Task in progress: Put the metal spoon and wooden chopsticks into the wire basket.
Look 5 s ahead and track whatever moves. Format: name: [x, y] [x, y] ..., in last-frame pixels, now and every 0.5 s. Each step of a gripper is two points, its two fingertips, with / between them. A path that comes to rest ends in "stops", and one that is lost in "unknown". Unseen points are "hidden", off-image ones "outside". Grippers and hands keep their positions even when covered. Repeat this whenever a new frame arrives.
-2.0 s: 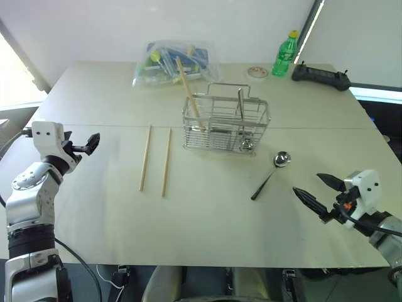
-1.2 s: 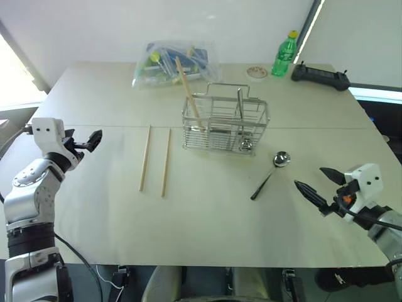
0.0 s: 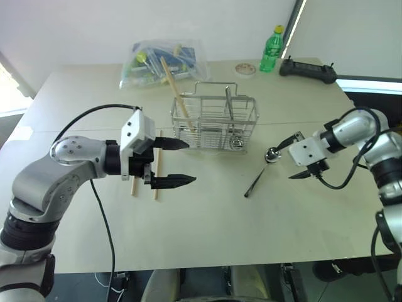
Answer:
metal spoon: [263, 171] [263, 170] [260, 169] [255, 166] [254, 150] [252, 135] [246, 81] [245, 70] [236, 116] [238, 117] [242, 117]
left gripper: [197, 178]/[190, 146] [198, 180]/[189, 147] [200, 181]/[191, 148] [202, 174]/[193, 139] [200, 159]/[190, 126] [197, 143]/[187, 113] [199, 127]/[187, 96] [200, 115]/[187, 84] [178, 98]/[160, 73] [145, 91]/[122, 80] [145, 138]/[125, 134]
right gripper: [288, 178]/[274, 150] [281, 179]/[261, 158] [266, 175]/[247, 158] [265, 166]/[256, 156] [259, 152]/[254, 145] [252, 138]/[251, 134] [242, 89]/[245, 86] [237, 76]/[247, 72] [249, 101]/[269, 79] [271, 119]/[289, 84] [252, 152]/[273, 123]

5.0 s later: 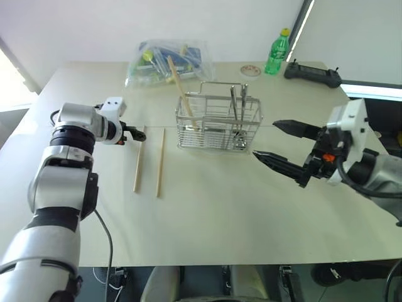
wooden chopstick: [139, 159] [143, 157] [136, 157] [138, 74] [161, 16] [170, 42] [179, 68] [187, 89] stops
left gripper: [145, 138]/[125, 134] [153, 140]/[133, 135] [145, 140]/[139, 138] [141, 62]/[136, 61] [160, 0]/[155, 0] [150, 0]/[137, 0] [140, 0]/[120, 0] [102, 0]/[75, 0] [153, 114]/[129, 109] [176, 130]/[155, 125] [177, 140]/[158, 135]
right gripper: [252, 152]/[273, 123] [249, 148]/[271, 122] [247, 152]/[269, 126] [253, 159]/[274, 134] [257, 165]/[276, 142] [257, 164]/[278, 141] [257, 162]/[279, 140] [258, 161]/[281, 140] [247, 162]/[268, 140] [243, 163]/[264, 143] [246, 163]/[269, 144]

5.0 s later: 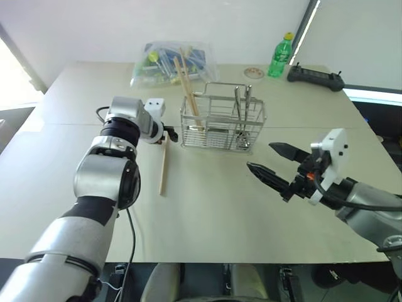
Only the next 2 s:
wooden chopstick: [164, 162] [152, 145] [148, 110] [179, 83] [206, 84]
left gripper: [177, 140]/[158, 135] [157, 126]/[152, 124] [148, 93]/[143, 91] [182, 60]/[177, 59] [217, 46]/[203, 42]
right gripper: [246, 163]/[269, 144] [250, 172]/[271, 152] [250, 171]/[271, 152] [250, 169]/[272, 150] [251, 166]/[274, 148]

